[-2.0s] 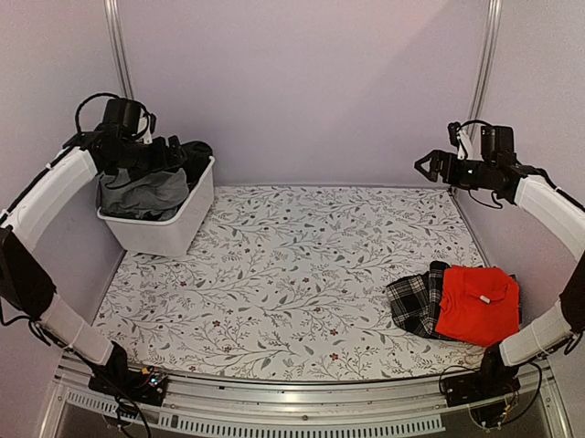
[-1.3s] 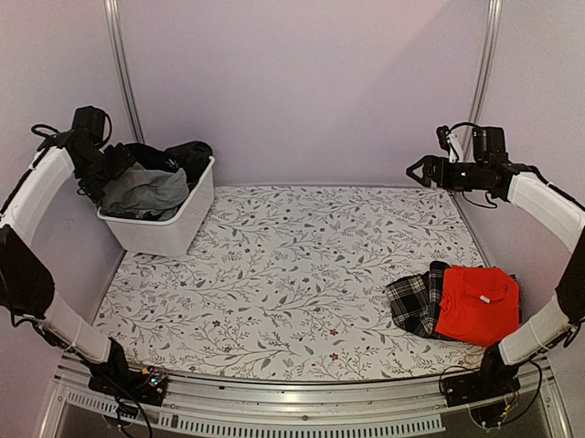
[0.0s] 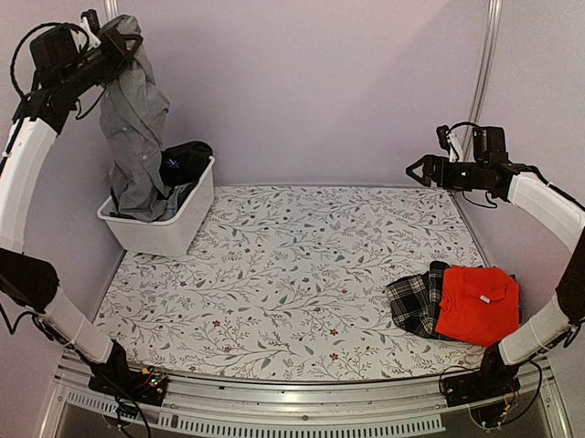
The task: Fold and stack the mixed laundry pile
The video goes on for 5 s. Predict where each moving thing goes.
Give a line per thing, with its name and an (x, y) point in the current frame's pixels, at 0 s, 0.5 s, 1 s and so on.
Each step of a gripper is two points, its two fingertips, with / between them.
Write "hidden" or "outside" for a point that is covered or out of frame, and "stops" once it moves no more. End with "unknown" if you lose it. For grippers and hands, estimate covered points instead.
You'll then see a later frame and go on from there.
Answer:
grey button-up shirt: (134, 126) (269, 140) (303, 173) (290, 214) (306, 277) (306, 277) (306, 277) (307, 272) (317, 227) (312, 262) (307, 267)
robot's left gripper: (141, 40)/(141, 40) outside (263, 40)/(263, 40) (349, 124)/(355, 129) (277, 200)/(305, 214) (241, 219)/(271, 226) (227, 230)/(256, 238) (236, 244)/(236, 244) (233, 172)/(233, 172) (196, 239)/(220, 249) (203, 238)/(229, 244)
robot's right gripper: (407, 171)/(430, 176) (407, 163)/(429, 169) (407, 162)/(428, 168) (395, 173)/(414, 181) (392, 193)/(413, 201) (362, 229)/(386, 230) (354, 243)/(379, 243) (363, 243)/(364, 243) (371, 166)/(372, 166) (369, 273)/(391, 272) (346, 229)/(369, 232)

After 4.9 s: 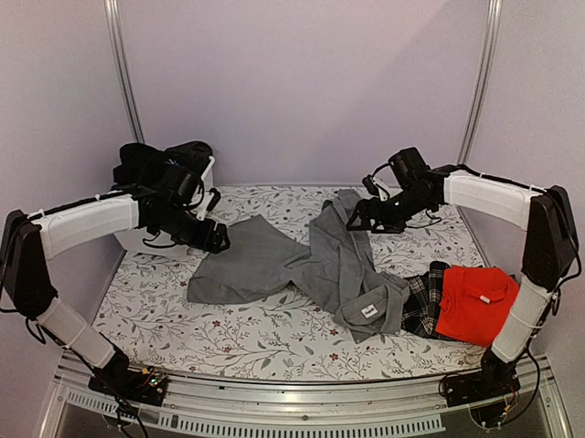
grey button-up shirt: (306, 268) (309, 262) (312, 256) (313, 256) (313, 257) (313, 265) (310, 237) (307, 207) (309, 187) (329, 184) (322, 171)
robot's left gripper: (202, 240)/(228, 246) (200, 245)/(228, 249) (195, 265)/(221, 269) (208, 256)/(223, 262) (215, 262)/(227, 267) (220, 274)/(220, 274) (211, 253)/(211, 253) (186, 132)/(186, 132) (200, 84)/(200, 84) (231, 99)/(231, 99) (211, 51)/(211, 51)
robot's right gripper: (348, 228)/(372, 231) (351, 254)/(354, 254) (380, 202)/(380, 202) (377, 233)/(377, 233) (379, 241)/(379, 241) (379, 288)/(379, 289) (403, 274)/(403, 274) (409, 139)/(409, 139) (435, 73)/(435, 73) (413, 76)/(413, 76) (415, 54)/(415, 54)

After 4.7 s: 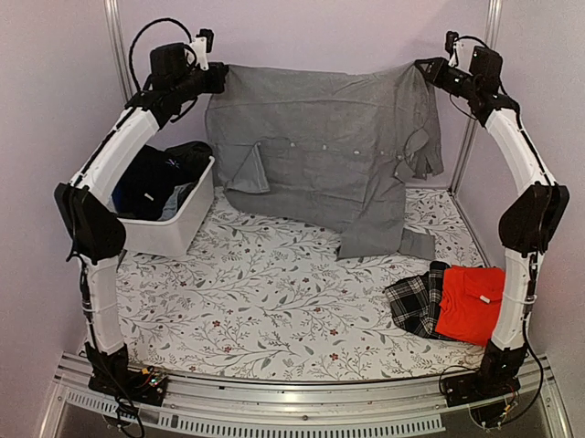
grey button-up shirt: (327, 151) (318, 188) (310, 224) (306, 245) (305, 245) (303, 245) (303, 245) (303, 245) (303, 245) (302, 246) (298, 248)
robot's left gripper: (227, 70)/(227, 70) (214, 114)/(214, 114) (192, 206)/(212, 210) (207, 236)/(227, 238) (206, 275)/(222, 277) (185, 267)/(202, 274) (207, 234)/(228, 240) (209, 230)/(230, 237) (210, 227)/(231, 234) (212, 219)/(233, 226) (214, 215)/(235, 220)
robot's right gripper: (414, 62)/(414, 62) (407, 135)/(407, 135) (395, 231)/(408, 239) (378, 231)/(393, 240) (352, 296)/(366, 299) (358, 290)/(372, 295) (398, 204)/(415, 213) (396, 207)/(414, 213) (396, 221)/(397, 221) (388, 180)/(388, 180) (303, 241)/(303, 241)

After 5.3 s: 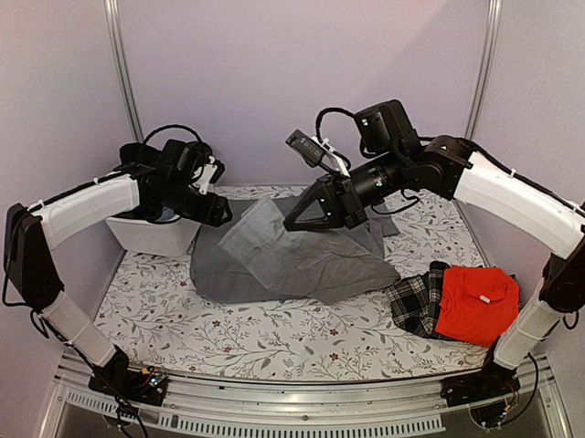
grey button-up shirt: (295, 248) (297, 267) (297, 268) (297, 268) (297, 268) (299, 269) (302, 270) stops
robot's left gripper: (210, 213)/(232, 218) (200, 214)/(223, 220) (209, 228)/(230, 234) (214, 239)/(234, 245) (215, 239)/(236, 244) (216, 249)/(237, 256) (209, 271)/(227, 280) (193, 266)/(211, 275) (209, 236)/(228, 244) (223, 233)/(241, 240) (222, 234)/(241, 242)
robot's right gripper: (284, 229)/(284, 229) (264, 241)/(255, 240) (380, 218)/(389, 223) (381, 251)/(390, 255) (377, 253)/(385, 256) (381, 255)/(381, 255) (411, 260)/(411, 260) (416, 269)/(416, 269) (407, 234)/(425, 238) (397, 203)/(413, 207) (402, 225)/(421, 228)

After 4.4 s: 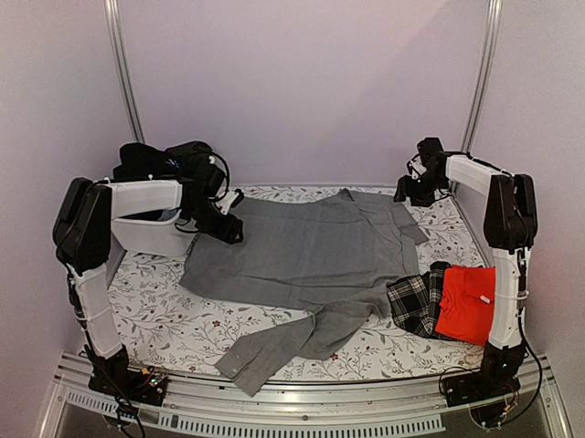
robot's left gripper: (222, 233)/(241, 240) (222, 233)/(241, 241) (221, 252)/(238, 261) (231, 273)/(244, 282) (230, 264)/(247, 273) (213, 177)/(234, 183) (223, 190)/(240, 200) (222, 199)/(239, 201) (218, 208)/(232, 208) (218, 206)/(233, 204) (220, 200)/(235, 197)
robot's right gripper: (396, 199)/(412, 203) (401, 225)/(421, 228) (409, 226)/(409, 226) (418, 176)/(418, 176) (390, 131)/(390, 131) (368, 116)/(368, 116) (378, 193)/(378, 193) (385, 211)/(385, 211) stops

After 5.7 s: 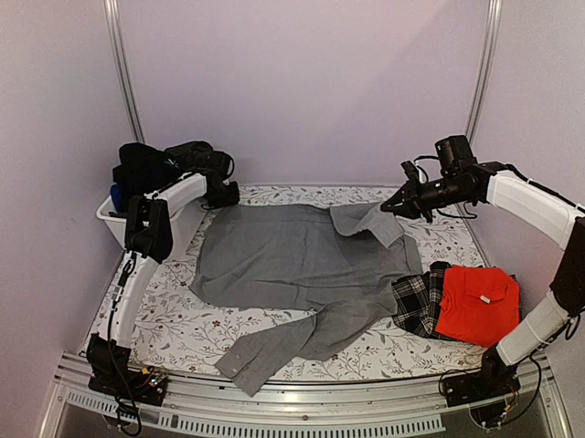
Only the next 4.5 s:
grey button-up shirt: (302, 276) (302, 276) (303, 277) (303, 277) (304, 285) stops
robot's left gripper: (225, 204)/(233, 202) (227, 207)/(227, 207) (224, 198)/(224, 198) (216, 206)/(216, 206) (211, 214)/(213, 215) (210, 203)/(222, 207) (241, 205)/(260, 216) (293, 202)/(312, 234) (284, 217)/(304, 246) (277, 258)/(301, 276)
robot's right gripper: (382, 209)/(382, 209) (383, 208)/(383, 208) (391, 190)/(391, 190) (405, 211)/(405, 211) (416, 241)/(416, 242) (410, 252)/(410, 252) (388, 219)/(388, 220) (350, 223)/(351, 224) (336, 217)/(348, 233) (331, 226)/(346, 229)

